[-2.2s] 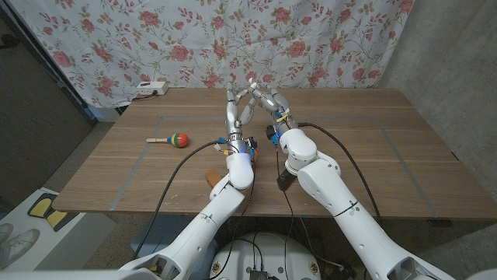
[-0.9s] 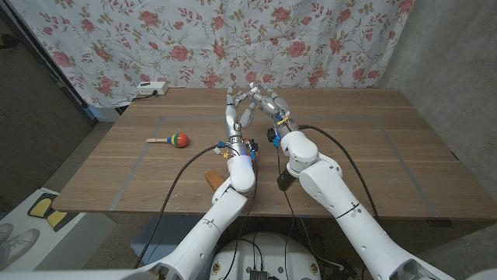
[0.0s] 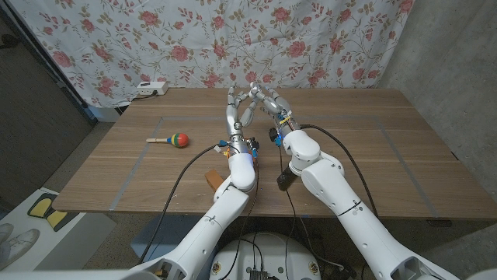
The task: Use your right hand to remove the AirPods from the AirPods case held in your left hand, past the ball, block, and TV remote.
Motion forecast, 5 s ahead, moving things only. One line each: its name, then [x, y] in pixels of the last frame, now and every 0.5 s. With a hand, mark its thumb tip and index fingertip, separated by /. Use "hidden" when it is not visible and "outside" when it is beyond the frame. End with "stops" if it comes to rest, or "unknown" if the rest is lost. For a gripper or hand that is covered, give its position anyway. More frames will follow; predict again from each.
right robot hand: [256, 93]/[256, 86] [256, 91]/[254, 85] [263, 93]/[259, 86] [274, 95]/[270, 87] [285, 97]/[281, 87] [291, 97]/[288, 89] [293, 96]/[290, 88] [295, 96]/[293, 87] [297, 95]/[294, 87] stops

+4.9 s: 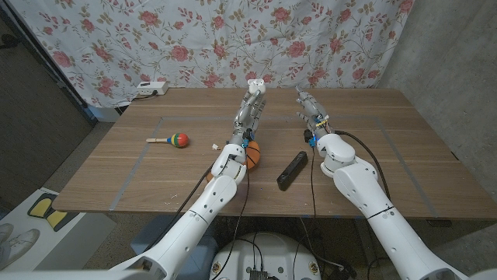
white AirPods case: [256, 87] [256, 86] [255, 84] [253, 84] [250, 85] [248, 85] [246, 83] [244, 82] [244, 86] [245, 87] [248, 87]
white AirPod earbud: [260, 84] [260, 83] [259, 81] [257, 81] [254, 81] [253, 81] [250, 79] [249, 78] [248, 82] [250, 83] [253, 83]
left robot hand: [258, 91]/[252, 91] [257, 90]/[252, 90] [256, 89]/[251, 89] [254, 89]/[249, 90] [251, 89]/[247, 90] [248, 89]/[246, 90] [246, 87]/[244, 89] [244, 87]/[244, 88] [244, 89]/[245, 92] stops
right robot hand: [299, 94]/[297, 87] [301, 94]/[298, 87] [304, 93]/[300, 87] [305, 91]/[302, 85] [305, 88]/[304, 84] [306, 85]/[309, 83] [310, 84]/[316, 82] [316, 83]/[325, 80] [325, 79]/[337, 72] [318, 72]/[330, 62] [311, 68]/[317, 63]

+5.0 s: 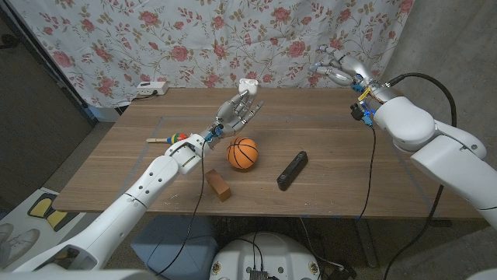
right robot hand: [311, 68]/[317, 63] [305, 68]/[310, 61] [297, 68]/[299, 61] [283, 70]/[287, 63] [274, 73]/[276, 67] [267, 71]/[269, 65] [260, 71]/[263, 65] [256, 71]/[258, 66] [254, 73]/[255, 69] [252, 74]/[253, 70] [250, 77]/[250, 73]

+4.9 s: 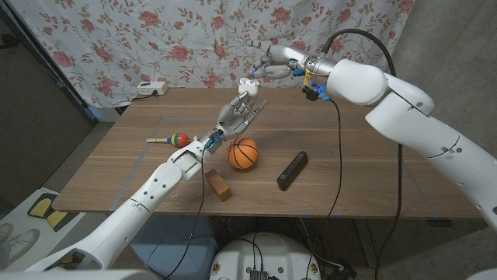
right robot hand: [250, 76]/[251, 72] [248, 78]/[248, 75] [250, 79]/[250, 75] [251, 80]/[251, 76] [252, 82]/[253, 78] [252, 83]/[253, 79] [253, 85]/[253, 79] [254, 87]/[252, 80] stops

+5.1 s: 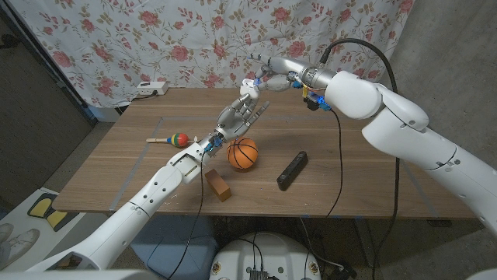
white AirPod earbud: [256, 85] [257, 84] [258, 84] [258, 83] [261, 81] [271, 80] [280, 81] [290, 84] [296, 90] [301, 95] [306, 100]
right robot hand: [259, 87]/[256, 81] [260, 87]/[257, 81] [261, 85]/[259, 80] [262, 83]/[259, 78] [265, 81]/[262, 77] [274, 79]/[271, 75] [283, 80]/[281, 76] [292, 83]/[291, 79] [299, 88]/[297, 85] [304, 94]/[302, 91] [309, 98]/[306, 95]

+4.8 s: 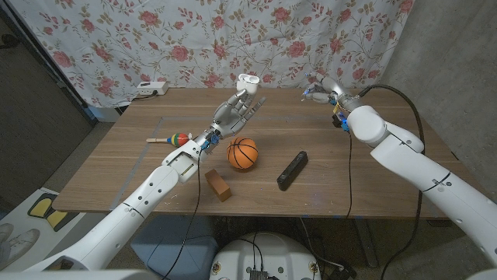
white AirPod earbud: [304, 98] [308, 102] [309, 109] [310, 115] [308, 121] [307, 126] [306, 130] [306, 131] stops
right robot hand: [307, 96]/[304, 93] [312, 101]/[309, 98] [313, 107]/[310, 105] [313, 113]/[310, 111] [311, 118]/[309, 117] [310, 123]/[307, 122] [309, 127]/[306, 126] [308, 128]/[305, 127] [308, 129]/[304, 129] [309, 128]/[305, 127] [313, 119]/[310, 117]

